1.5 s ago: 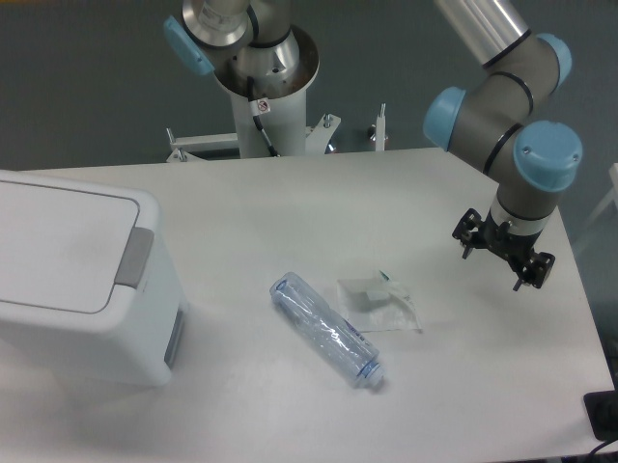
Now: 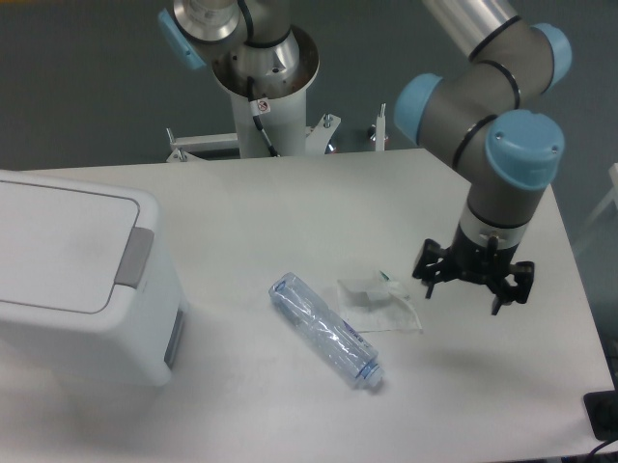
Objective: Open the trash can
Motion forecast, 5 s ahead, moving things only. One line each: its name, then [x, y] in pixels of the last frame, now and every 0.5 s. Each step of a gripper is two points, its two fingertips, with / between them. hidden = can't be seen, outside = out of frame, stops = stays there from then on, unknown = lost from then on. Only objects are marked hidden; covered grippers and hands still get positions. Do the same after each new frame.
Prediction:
gripper: [493, 309]/[432, 295] [422, 329]/[357, 321] [342, 334]/[276, 317] [261, 295]/[190, 270] [216, 280]/[146, 252] [216, 287]/[148, 261] [217, 294]/[149, 268] [208, 291]/[140, 265] [211, 293]/[142, 269] [217, 291]/[146, 266] [339, 314]/[269, 300]

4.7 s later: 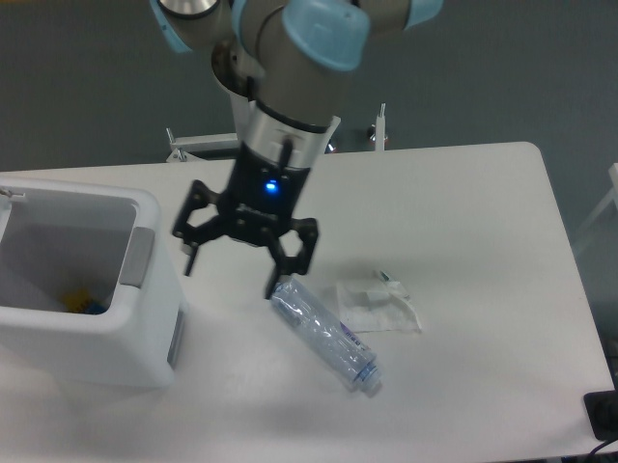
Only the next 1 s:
gripper: [264, 291]/[191, 270] [442, 329]/[375, 321] [515, 338]/[452, 331]

